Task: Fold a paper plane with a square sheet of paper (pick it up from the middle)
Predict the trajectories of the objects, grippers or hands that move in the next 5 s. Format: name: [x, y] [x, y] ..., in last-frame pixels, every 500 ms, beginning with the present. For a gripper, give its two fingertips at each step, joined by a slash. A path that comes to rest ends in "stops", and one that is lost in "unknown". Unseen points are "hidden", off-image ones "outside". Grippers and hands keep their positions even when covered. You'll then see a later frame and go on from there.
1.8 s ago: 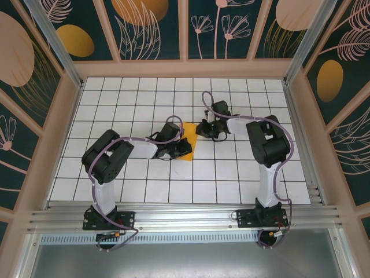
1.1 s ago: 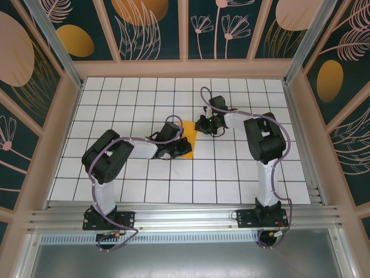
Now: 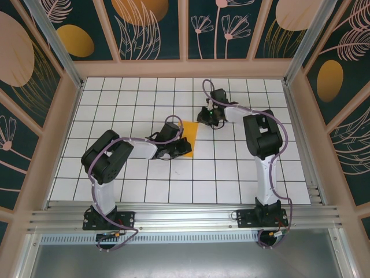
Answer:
orange folded paper: [186, 139] [184, 139] [184, 140] [183, 143] [182, 145] stops
robot's left gripper: [190, 150]/[191, 150] [186, 133]/[189, 132] [163, 127]/[166, 125] [159, 130]/[165, 126] [177, 123]/[181, 121] [188, 125]/[190, 124] [188, 127]/[190, 126] [189, 131]/[191, 130] [186, 135]/[188, 135] stops
robot's right gripper: [199, 120]/[200, 120] [202, 126]/[203, 127] [182, 133]/[183, 134] [177, 142]/[178, 142] [191, 138]/[193, 139] [188, 141]/[189, 142] [188, 149]/[189, 149] [188, 150]/[189, 151] [188, 150]/[189, 150] [188, 151]/[190, 151] [192, 159]/[194, 159]

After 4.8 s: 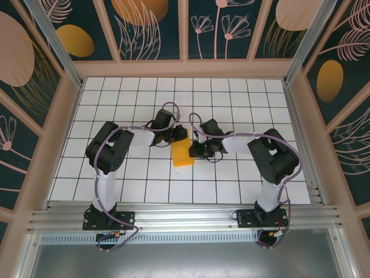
robot's left gripper: [185, 136]/[186, 135] [185, 135]/[186, 135] [185, 135]/[186, 135] [185, 135]/[186, 135] [183, 133]/[188, 131] [155, 131]/[164, 124] [145, 143]/[159, 133] [150, 147]/[162, 138] [159, 157]/[171, 149] [167, 161]/[175, 154] [171, 157]/[175, 153]
robot's right gripper: [190, 155]/[191, 155] [193, 160]/[195, 160] [187, 153]/[188, 153] [191, 162]/[193, 162] [191, 151]/[195, 151] [186, 158]/[190, 159] [177, 149]/[182, 151] [184, 135]/[190, 136] stops

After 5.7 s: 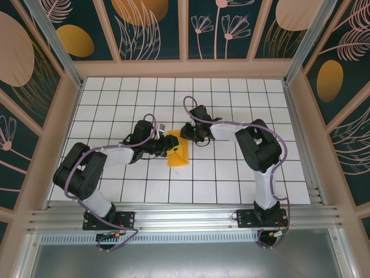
robot's right gripper: [183, 136]/[187, 137] [183, 133]/[187, 135] [184, 147]/[189, 149] [182, 150]/[185, 151] [183, 150]/[184, 150] [186, 150]/[186, 150] stops

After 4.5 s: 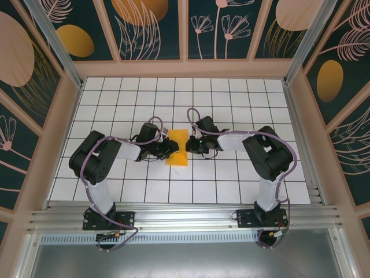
robot's right gripper: [187, 149]/[187, 149] [187, 149]/[187, 149] [187, 148]/[188, 149] [187, 144]/[191, 145] [181, 155]/[182, 155] [183, 159]/[185, 159] [185, 160]/[186, 160] [184, 161]/[185, 161] [186, 162]/[188, 162] [183, 160]/[184, 160] [184, 163]/[186, 163]

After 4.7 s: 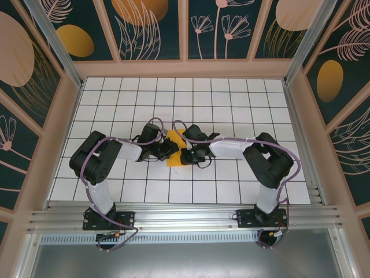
robot's right gripper: [183, 162]/[185, 162] [185, 163]/[186, 163] [186, 164]/[188, 164] [182, 153]/[184, 153] [183, 154]/[184, 154] [183, 157]/[184, 157] [185, 160]/[186, 160] [185, 160]/[186, 160] [184, 158]/[185, 158] [180, 157]/[181, 157] [183, 161]/[184, 161]

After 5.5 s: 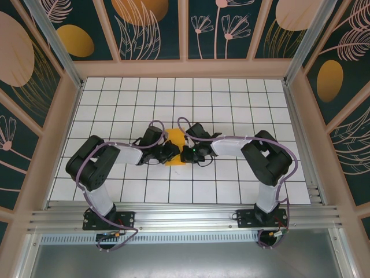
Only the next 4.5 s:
robot's left gripper: [180, 154]/[181, 153] [179, 154]/[180, 153] [174, 149]/[175, 148] [168, 143]/[169, 142] [155, 130]/[157, 129] [169, 141]/[170, 140] [172, 147]/[173, 147] stops
robot's right gripper: [183, 161]/[184, 161] [183, 161]/[184, 161] [183, 161]/[184, 161] [183, 161]/[183, 161] [182, 159]/[185, 159] [178, 151]/[180, 152] [177, 152]/[178, 152] stops

